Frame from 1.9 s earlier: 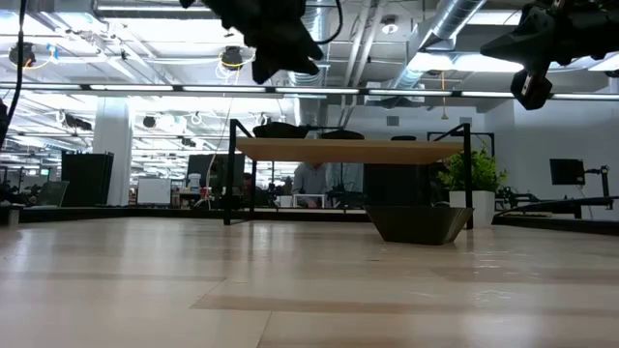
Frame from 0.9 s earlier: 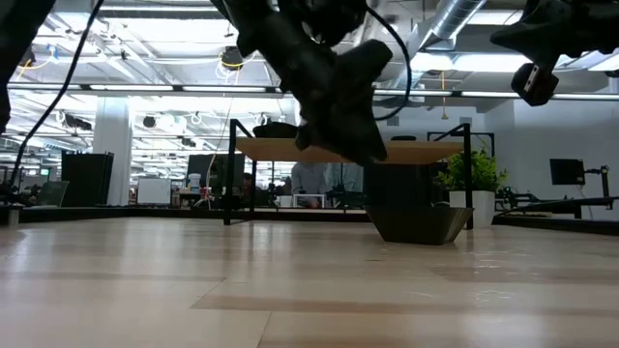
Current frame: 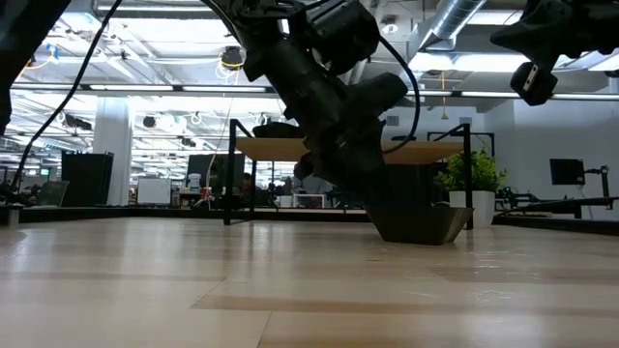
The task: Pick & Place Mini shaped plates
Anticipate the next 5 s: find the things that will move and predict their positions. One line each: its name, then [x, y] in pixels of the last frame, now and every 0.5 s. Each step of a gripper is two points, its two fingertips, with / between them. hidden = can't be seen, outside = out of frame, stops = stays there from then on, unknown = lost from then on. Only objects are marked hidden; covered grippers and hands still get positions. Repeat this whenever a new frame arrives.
small black plate: [419, 224] [417, 224] [414, 224] [399, 158] [372, 54] [279, 44] [279, 88] [283, 106] [281, 118] [281, 122] [284, 126]
robot's left gripper: [375, 202]/[387, 195] [371, 220]/[384, 215] [373, 220]/[380, 217] [380, 206]/[380, 206] [348, 62]/[348, 62] [261, 48]/[261, 48] [257, 94]/[257, 94] [267, 111]/[267, 111] [263, 121]/[263, 121] [265, 121]/[266, 121] [264, 130]/[265, 130]

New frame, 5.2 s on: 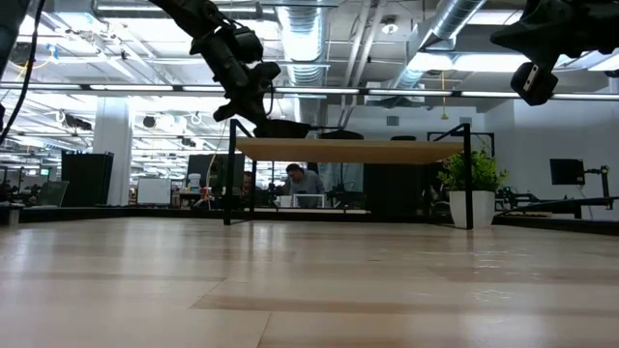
robot's left gripper: [266, 129]/[266, 129] [266, 130]/[269, 127] [261, 89]/[267, 81] [254, 27]/[253, 12] [201, 19]/outside [151, 32]/[139, 13] [161, 71]/[151, 56] [163, 62]/[153, 48] stops
robot's right gripper: [490, 43]/[490, 43] [490, 43]/[490, 43] [490, 43]/[490, 43] [494, 46]/[494, 46] [497, 38]/[497, 38] [512, 27]/[512, 27] [499, 57]/[499, 57] [496, 58]/[496, 58] [488, 79]/[488, 79] stops

